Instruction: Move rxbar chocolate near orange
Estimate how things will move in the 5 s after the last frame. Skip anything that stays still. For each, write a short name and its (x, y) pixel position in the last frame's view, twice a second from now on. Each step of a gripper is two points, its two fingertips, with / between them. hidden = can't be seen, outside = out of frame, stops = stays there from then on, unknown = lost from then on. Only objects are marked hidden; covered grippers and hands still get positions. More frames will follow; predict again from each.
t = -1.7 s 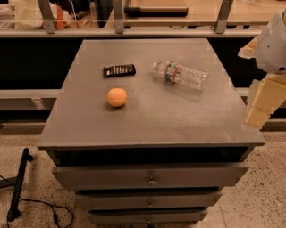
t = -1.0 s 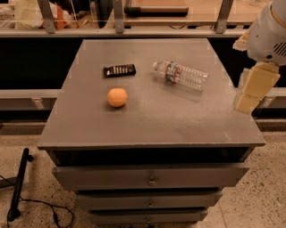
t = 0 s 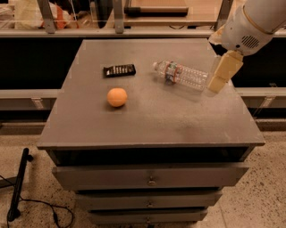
robot gripper with yellow fingers: (210, 95)/(210, 41) (200, 93)/(198, 40) (192, 90)/(191, 38) (183, 85)/(184, 35) (170, 79)/(168, 33) (156, 72)/(152, 30) (147, 71)/(142, 28) (142, 74)/(136, 30) (140, 77)/(136, 36) (139, 80)/(136, 41) (136, 81)/(134, 47)

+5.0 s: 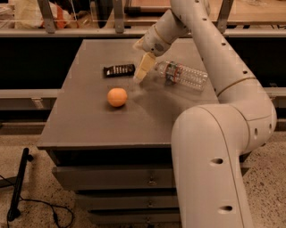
black rxbar chocolate bar: (119, 71) (119, 71) (119, 71) (119, 71) (119, 71) (119, 71) (119, 71) (119, 72) (121, 71) (124, 63) (127, 53)
robot gripper with yellow fingers: (136, 81)/(134, 47) (134, 81)/(133, 48) (132, 80)/(132, 48) (130, 79)/(131, 50) (129, 80)/(129, 53) (128, 81)/(128, 56) (128, 78)/(128, 60) (128, 75)/(128, 64) (130, 73)/(130, 63) (133, 65)/(133, 54) (137, 57)/(136, 44)

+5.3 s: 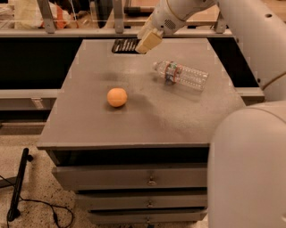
black rxbar chocolate bar: (129, 46) (128, 57) (128, 67) (130, 71) (131, 76) (132, 78) (133, 81) (133, 83) (134, 85) (134, 87) (135, 88)
robot gripper with yellow fingers: (139, 51)/(139, 38) (138, 62)/(138, 49) (137, 73)/(138, 59) (139, 76)/(140, 62) (141, 80)/(141, 67) (141, 83)/(142, 70) (142, 85)/(142, 72) (142, 86)/(142, 73) (142, 88)/(142, 75) (143, 89)/(143, 72) (146, 91)/(146, 62)

